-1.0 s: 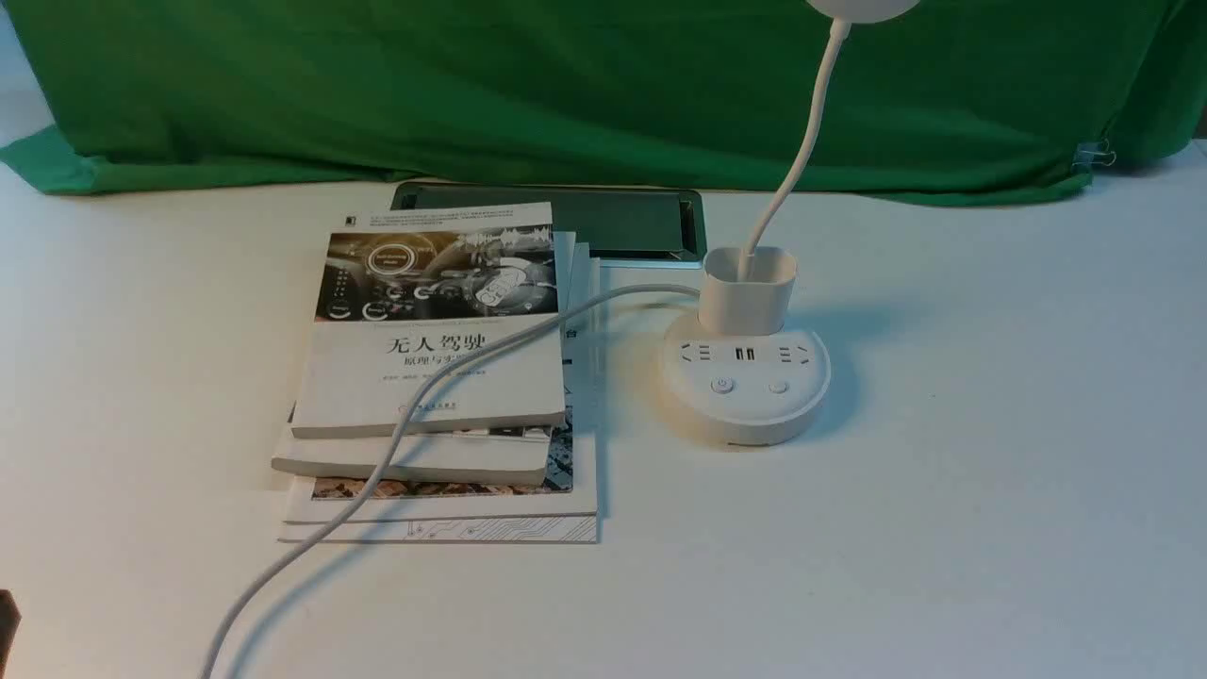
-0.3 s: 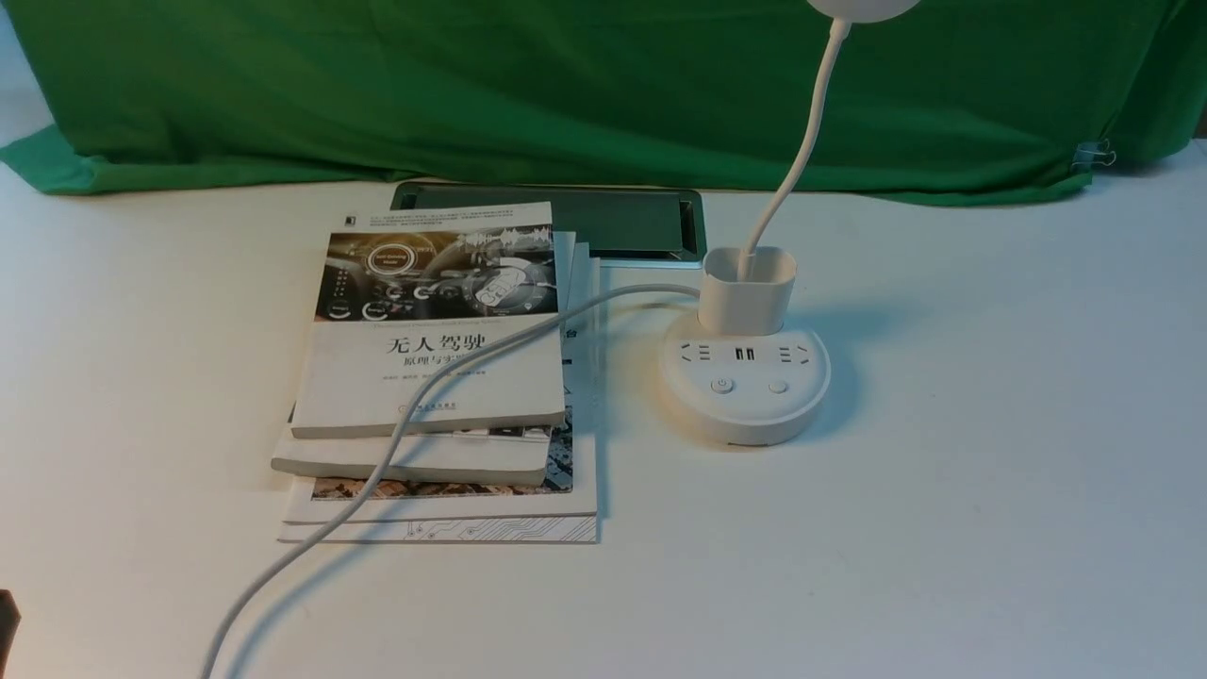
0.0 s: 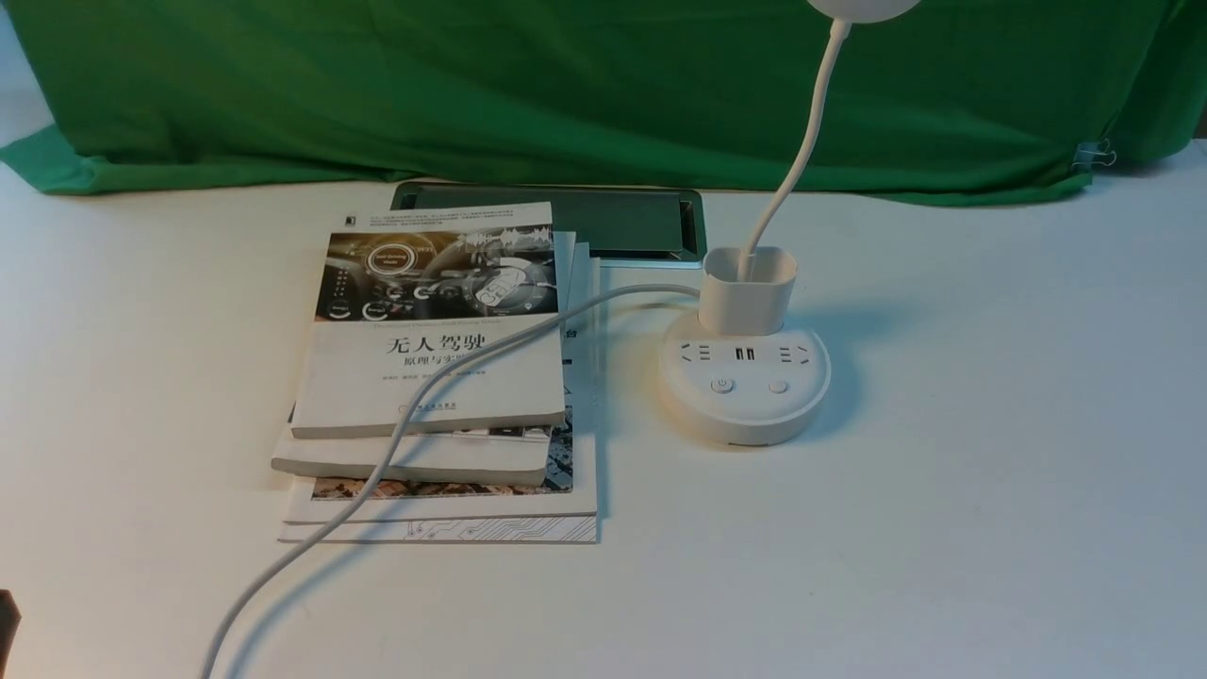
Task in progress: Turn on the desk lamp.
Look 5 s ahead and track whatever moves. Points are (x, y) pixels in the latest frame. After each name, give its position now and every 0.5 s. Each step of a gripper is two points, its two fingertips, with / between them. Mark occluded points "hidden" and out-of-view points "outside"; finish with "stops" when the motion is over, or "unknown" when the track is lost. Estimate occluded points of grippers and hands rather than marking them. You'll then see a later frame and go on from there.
robot's right gripper: outside outside outside outside (982, 294)/(986, 292) (803, 371)/(805, 368) (786, 367)/(789, 365) (773, 381)/(776, 379) (770, 386)/(773, 384) (767, 388)/(770, 386) (883, 268)/(888, 266)

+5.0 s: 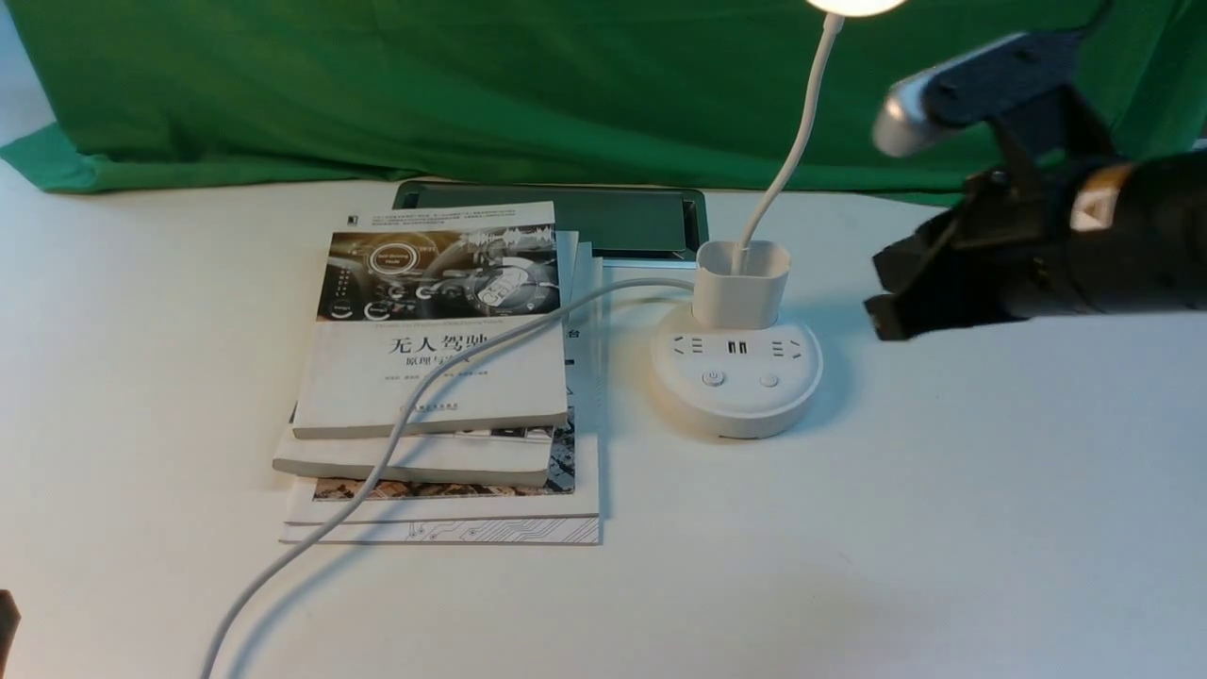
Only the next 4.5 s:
robot's right gripper: (883, 268)/(888, 266) (1148, 366)/(1159, 360) outside outside outside stops

